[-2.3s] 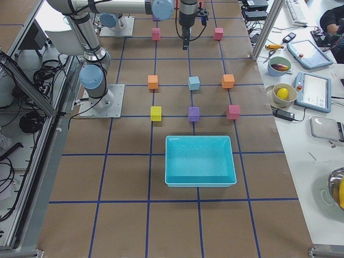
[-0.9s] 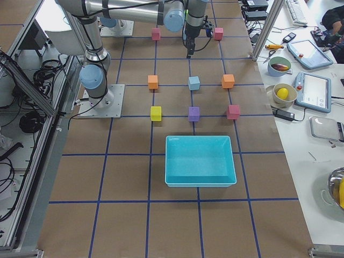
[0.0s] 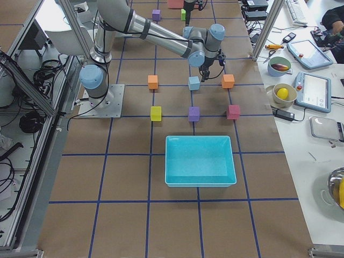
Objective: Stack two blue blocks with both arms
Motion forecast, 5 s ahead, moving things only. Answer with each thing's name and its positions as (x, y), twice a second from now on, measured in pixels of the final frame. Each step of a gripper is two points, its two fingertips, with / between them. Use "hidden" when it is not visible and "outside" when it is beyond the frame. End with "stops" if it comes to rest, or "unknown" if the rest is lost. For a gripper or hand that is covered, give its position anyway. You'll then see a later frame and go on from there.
light blue block: (194, 83) (194, 83) (194, 83) (196, 72) (199, 62) (200, 55) (198, 56) stops
robot's left gripper: (188, 20)/(187, 27) (187, 26)/(187, 33) (187, 30)/(187, 37) (187, 33)/(187, 37) (188, 32)/(187, 36) (190, 29)/(190, 33) (193, 26)/(193, 30) (197, 23)/(197, 27) (199, 19)/(199, 24) (199, 21)/(199, 25) (198, 24)/(199, 29)
robot's right gripper: (201, 71)/(203, 81) (196, 75)/(197, 86) (195, 78)/(196, 86) (198, 72)/(199, 78) (203, 55)/(203, 61) (201, 51)/(201, 56) (199, 52)/(199, 57) (199, 53)/(199, 58) (198, 52)/(198, 57) (199, 48)/(199, 57) (206, 46)/(206, 55)

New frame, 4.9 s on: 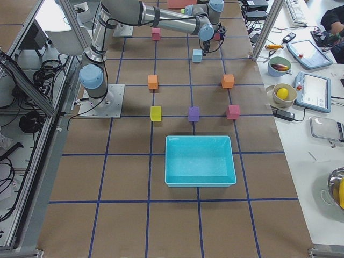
robot's left gripper: (198, 23)/(199, 27) (198, 30)/(199, 34) (199, 41)/(199, 45) (199, 45)/(200, 49) (198, 46)/(199, 51) (198, 47)/(198, 52) (197, 48)/(198, 53) (198, 42)/(200, 48) (198, 21)/(199, 28) outside/(190, 1) outside
robot's right gripper: (205, 45)/(204, 55) (205, 44)/(205, 55) (195, 40)/(195, 51) (186, 40)/(186, 51) (185, 37)/(185, 48) stops

